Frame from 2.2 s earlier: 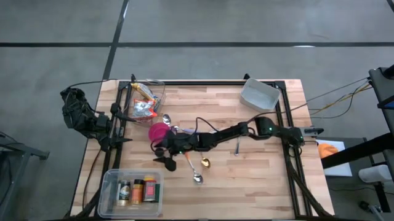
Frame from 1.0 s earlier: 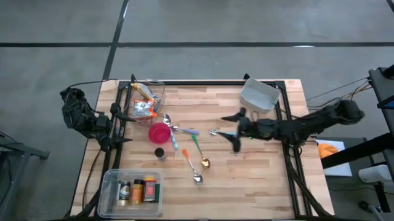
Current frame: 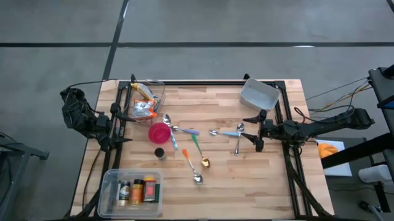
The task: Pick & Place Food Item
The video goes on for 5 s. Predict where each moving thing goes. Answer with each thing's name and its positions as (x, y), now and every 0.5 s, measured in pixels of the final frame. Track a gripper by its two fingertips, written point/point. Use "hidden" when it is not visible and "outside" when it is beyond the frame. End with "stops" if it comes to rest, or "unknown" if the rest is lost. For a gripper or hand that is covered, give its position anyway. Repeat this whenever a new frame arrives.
robot's left gripper: (136, 122)/(133, 140) (136, 122)/(133, 140) (136, 122)/(133, 140) (136, 120)/(132, 133) (139, 127)/(136, 142) (148, 137)/(149, 154) (157, 145)/(159, 160) (159, 145)/(162, 159) (157, 144)/(161, 158) (157, 147)/(161, 160) (159, 146)/(162, 157)

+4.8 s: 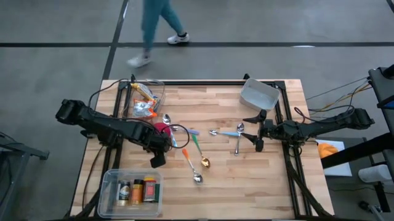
spice jar with black lid and blue label: hidden hidden hidden hidden hidden hidden (137, 167) (130, 188) (127, 202) (128, 202) (127, 199)
robot's left gripper: (158, 145)/(162, 158) (159, 147)/(161, 155) (159, 147)/(161, 155) (159, 147)/(161, 154) (153, 144)/(156, 151) (145, 140)/(149, 147) (128, 158)/(135, 162) (123, 184)/(132, 185) (122, 191)/(131, 194) (124, 194)/(132, 196) (123, 191)/(134, 195)

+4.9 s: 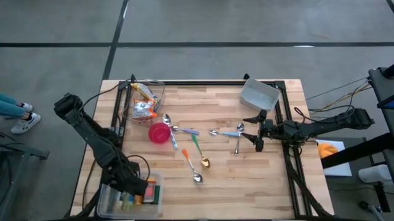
robot's left gripper: (123, 192)/(134, 195) (124, 191)/(136, 195) (130, 185)/(140, 187) (146, 157)/(151, 160) (160, 128)/(162, 138) (169, 124)/(168, 138) (171, 129)/(170, 141) (170, 123)/(172, 133) (171, 118)/(172, 129) (171, 119)/(172, 131) (169, 122)/(171, 133)

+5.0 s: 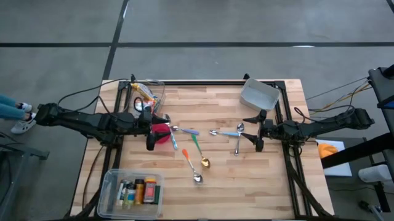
robot's right gripper: (240, 133)/(242, 120) (240, 133)/(242, 120) (240, 133)/(242, 120) (241, 126)/(244, 116) (242, 124)/(243, 119) (243, 128)/(251, 126) (237, 134)/(248, 134) (234, 141)/(245, 142) (234, 137)/(246, 138) (235, 140)/(247, 139) (239, 139)/(244, 139)

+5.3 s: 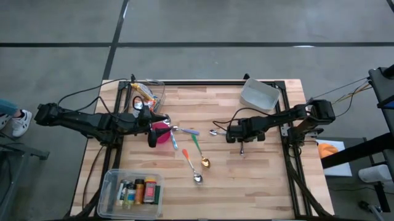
all-silver spoon: (241, 139) (242, 138) (246, 131) (254, 118) (260, 105) (262, 93) (262, 92) (260, 97) stops
robot's right gripper: (241, 139)/(242, 139) (240, 138)/(241, 138) (244, 130)/(245, 130) (254, 115)/(254, 115) (260, 104)/(260, 104) (263, 91)/(264, 91) (261, 90)/(261, 89) (258, 98)/(259, 97) (257, 99)/(257, 99) (258, 92)/(259, 91) (259, 99)/(259, 99)

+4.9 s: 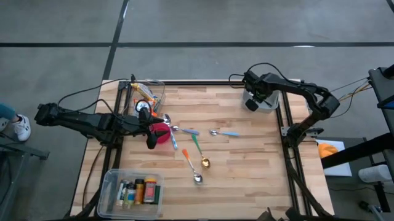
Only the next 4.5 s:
robot's right gripper: (259, 99)/(259, 98) (255, 101)/(257, 99) (254, 99)/(258, 96) (247, 95)/(250, 92) (234, 108)/(236, 104) (222, 126)/(223, 122) (220, 135)/(220, 130) (220, 134)/(221, 130) (222, 135)/(223, 130) (223, 133)/(223, 132)

